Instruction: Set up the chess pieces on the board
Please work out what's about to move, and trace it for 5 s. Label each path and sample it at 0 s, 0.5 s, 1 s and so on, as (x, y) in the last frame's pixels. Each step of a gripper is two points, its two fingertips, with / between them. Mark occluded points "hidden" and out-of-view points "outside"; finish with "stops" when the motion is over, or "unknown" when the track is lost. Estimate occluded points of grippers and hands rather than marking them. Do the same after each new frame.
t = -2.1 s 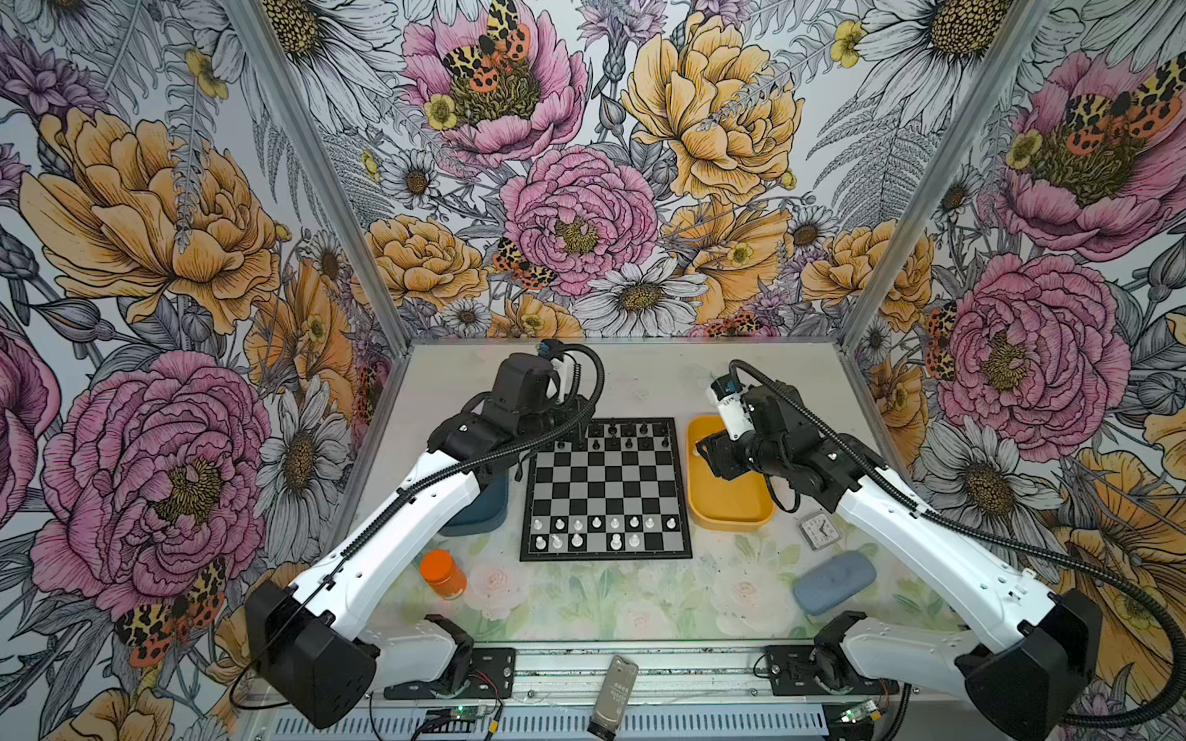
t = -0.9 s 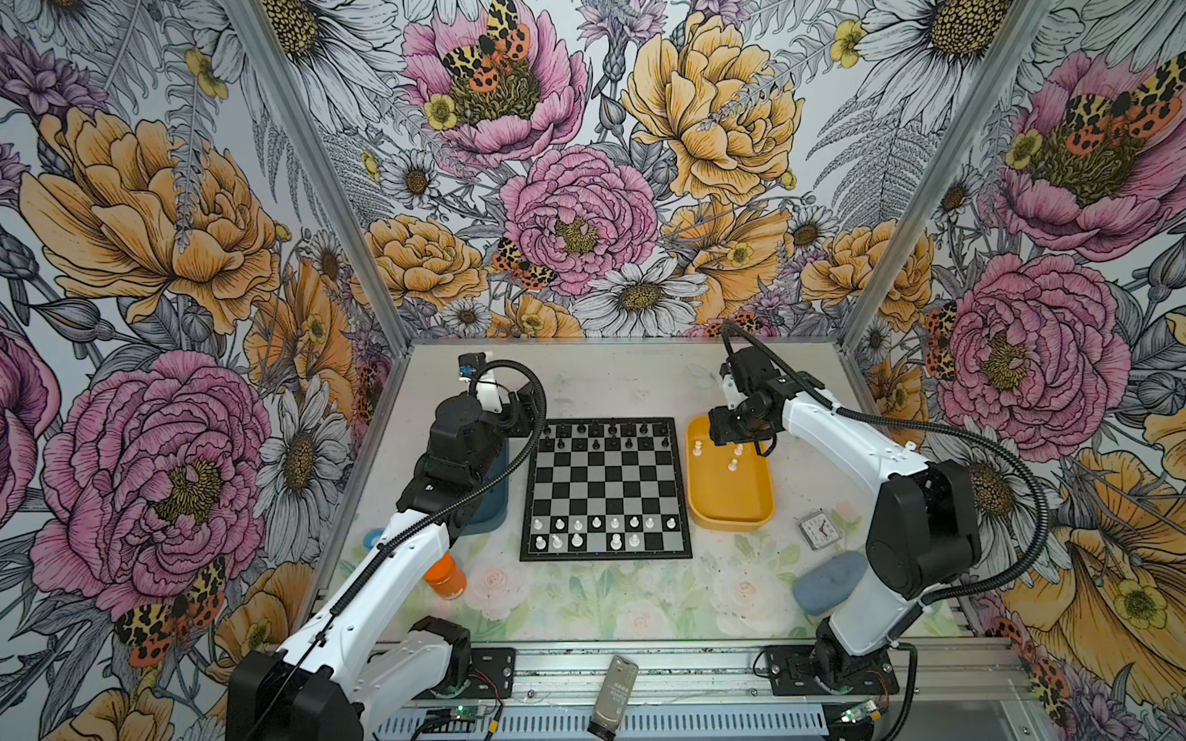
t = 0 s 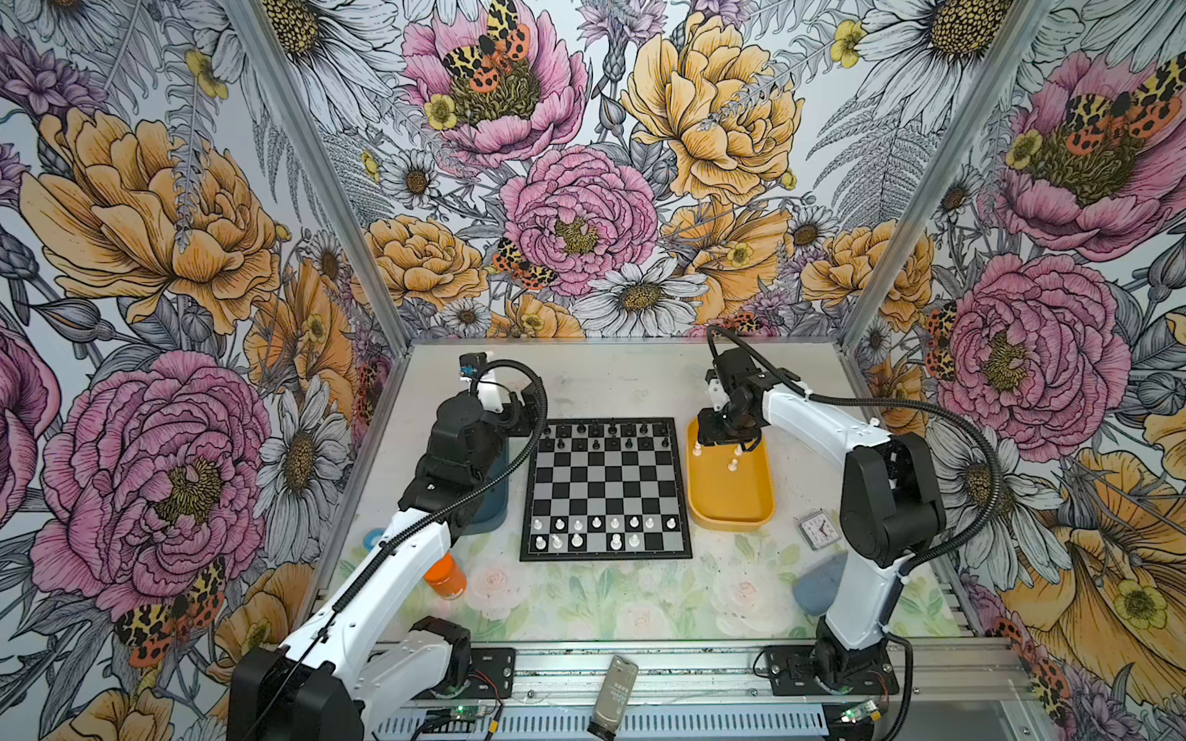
robot's left gripper: (495, 382)/(540, 381) (496, 383)/(542, 382) (496, 382)/(542, 382) (496, 382)/(543, 383) (497, 383)/(543, 383) (497, 383)/(544, 383) (497, 383)/(544, 383) (502, 384)/(549, 385) (497, 393)/(545, 393) (467, 394)/(521, 389) (464, 399)/(520, 393)
robot's right gripper: (699, 440)/(720, 438) (693, 441)/(712, 440) (694, 441)/(708, 439) (693, 443)/(707, 442) (693, 445)/(705, 444) (694, 445)/(703, 444) (697, 444)/(701, 444) (699, 443)/(702, 442) (656, 448)/(660, 446) (608, 495)/(612, 492) (597, 518)/(601, 515)

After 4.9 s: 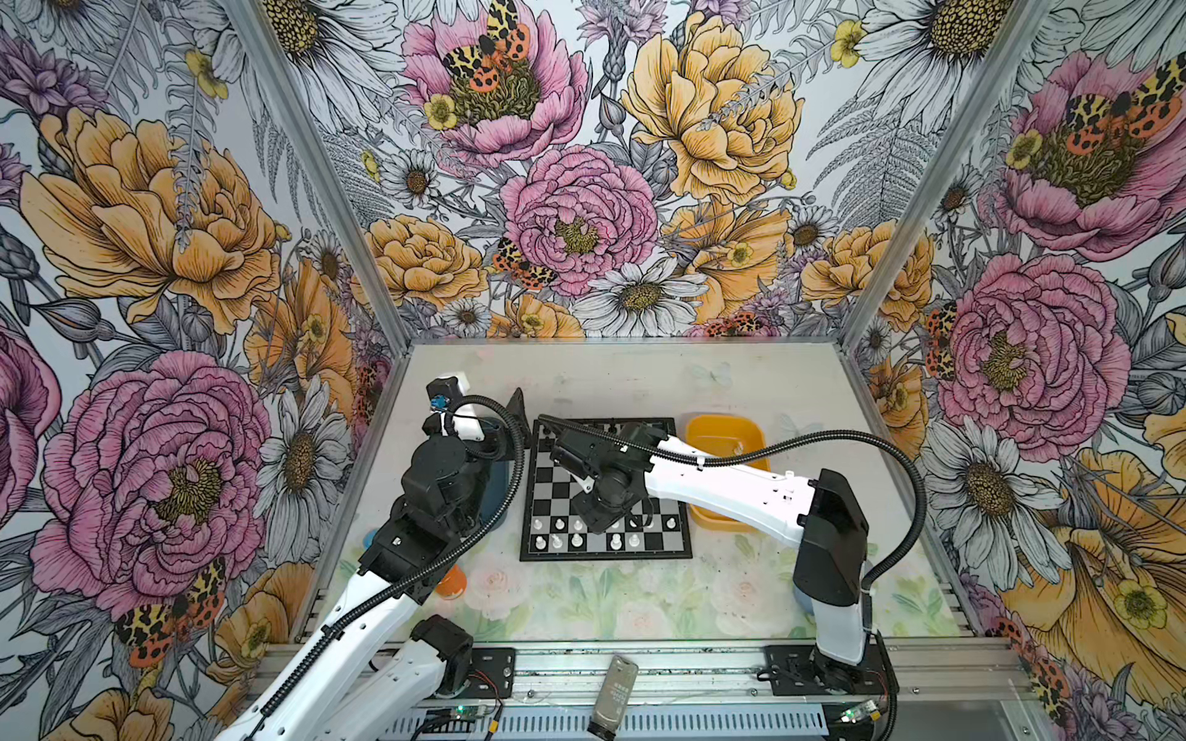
robot's right gripper: (598, 515)/(602, 513) (593, 524)/(597, 522) (593, 533)/(596, 530) (594, 535)/(597, 532) (594, 536)/(597, 533) (594, 537)/(598, 534) (592, 539)/(600, 533) (591, 539)/(601, 532) (594, 534)/(605, 526) (613, 499)/(628, 492) (685, 451)/(707, 446)

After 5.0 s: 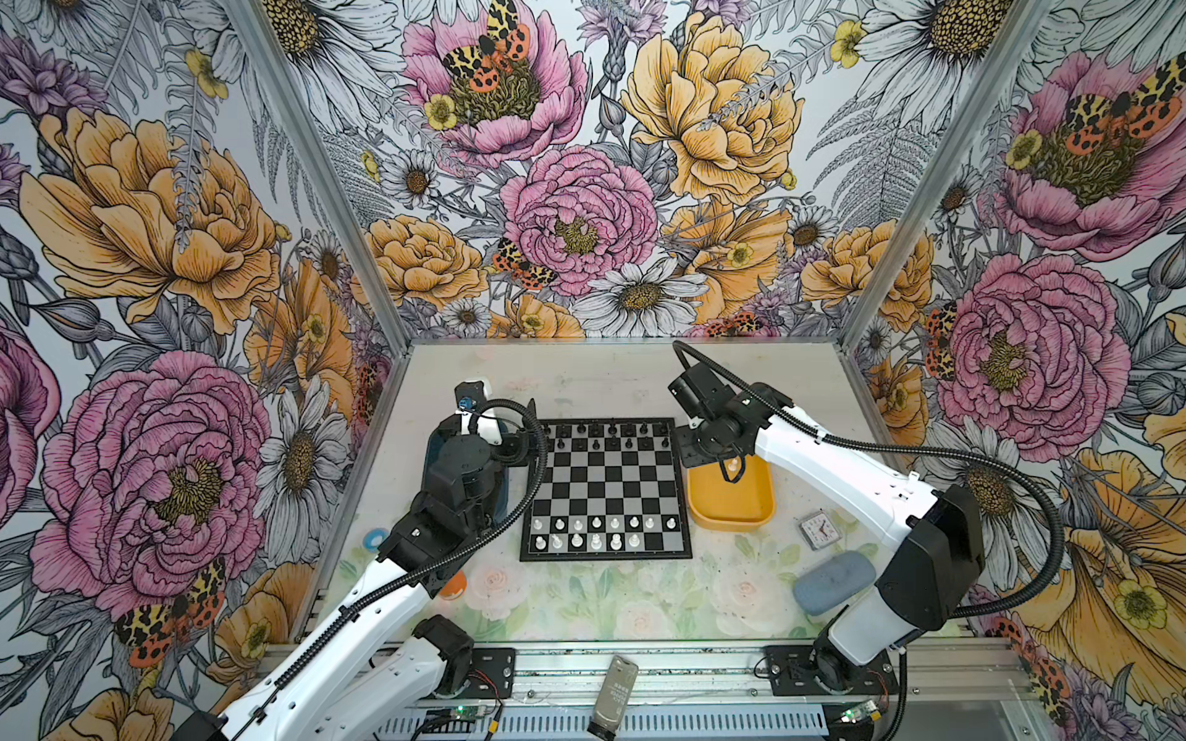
robot's right gripper: (685, 451)/(707, 446) (731, 437)/(749, 434) (737, 442)/(751, 439) (736, 443)/(750, 441) (735, 446)/(748, 445) (734, 444)/(746, 443) (733, 445)/(745, 443) (733, 447)/(744, 445) (735, 448)/(743, 446) (738, 447)/(740, 447) (735, 427)/(738, 426)

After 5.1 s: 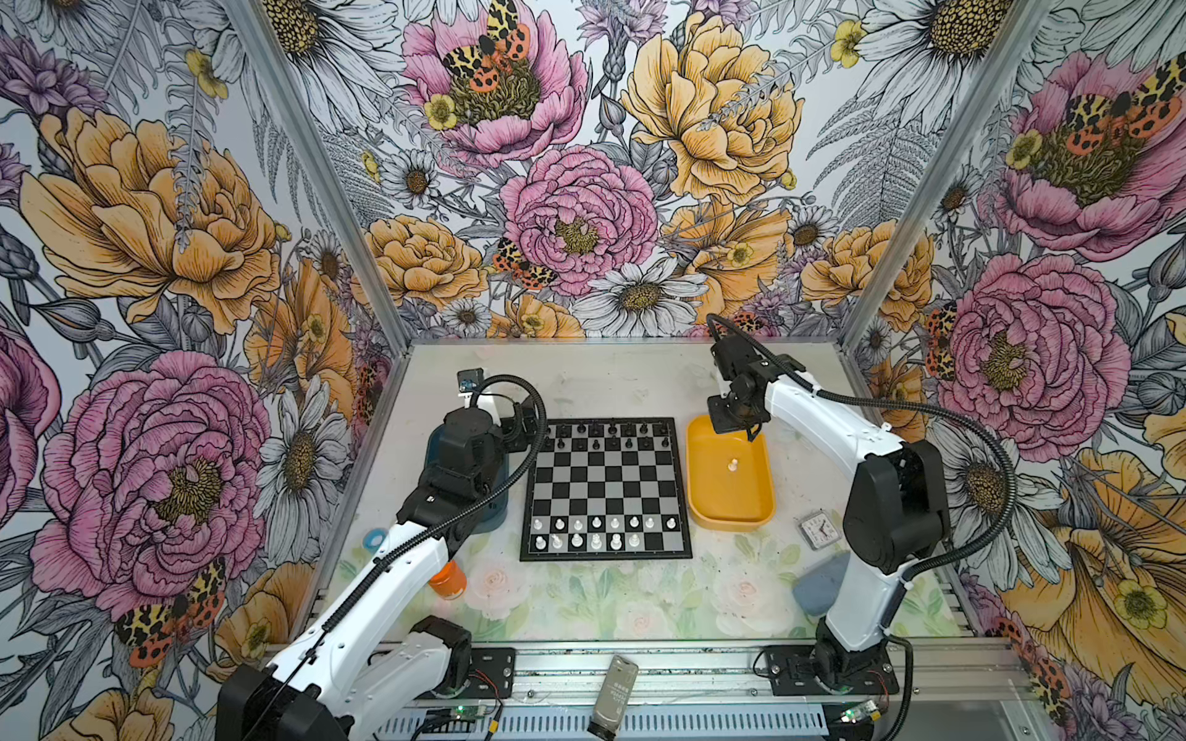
robot's right gripper: (727, 423)/(729, 422) (679, 449)/(682, 449) (664, 506)/(666, 505) (656, 535)/(658, 534) (652, 539)/(655, 538) (654, 537)/(657, 535) (653, 535)/(656, 534) (654, 537)/(657, 536) (654, 537)/(656, 536) (651, 539)/(660, 535) (649, 532)/(662, 527)

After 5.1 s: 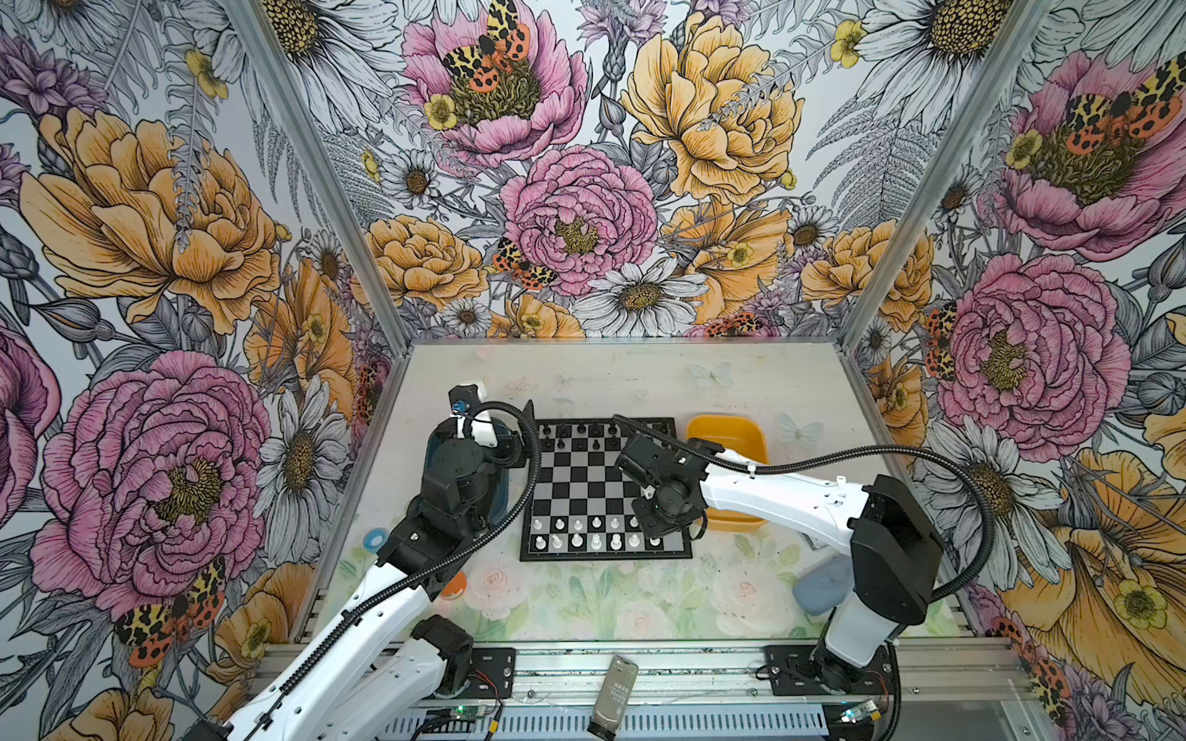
robot's right gripper: (651, 528)/(664, 522) (688, 490)/(706, 485) (708, 463)/(730, 459) (724, 453)/(750, 448) (730, 457)/(751, 455) (728, 460)/(743, 459) stops

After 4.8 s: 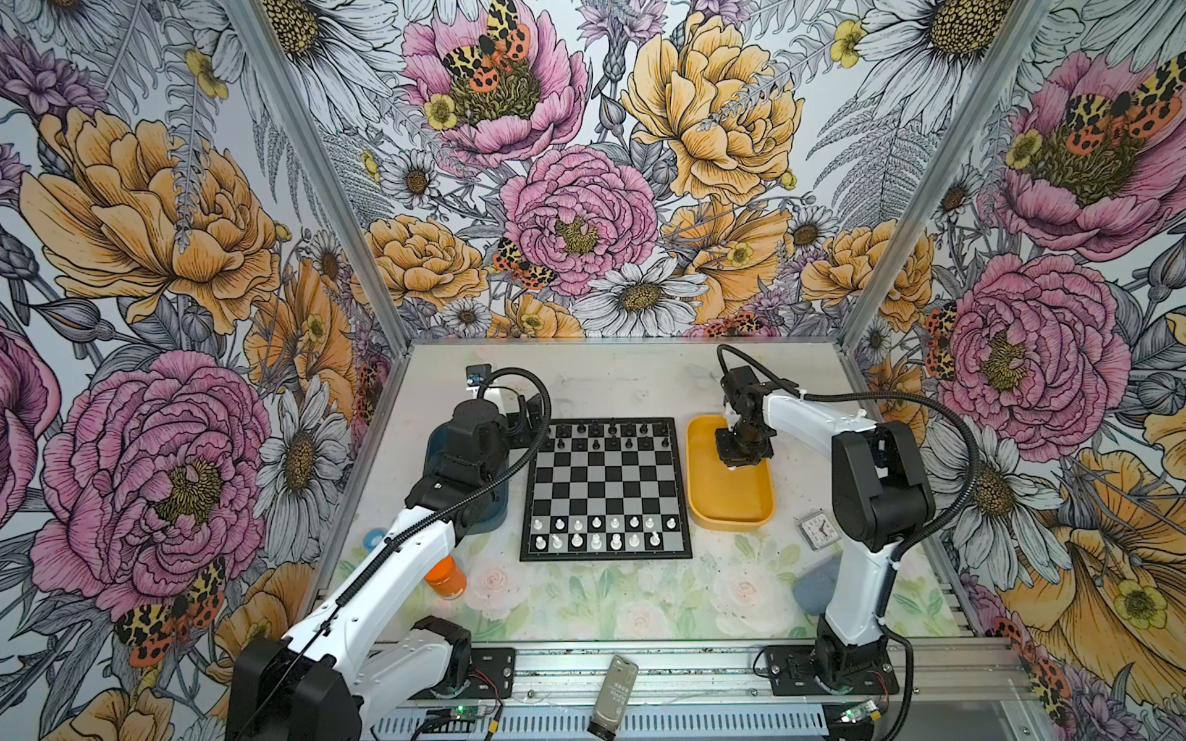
robot's right gripper: (729, 463)/(737, 463) (731, 463)/(735, 463) (730, 455)/(734, 455) (711, 457)/(715, 456) (686, 473)/(690, 472) (681, 517)/(686, 515) (680, 537)/(685, 535) stops

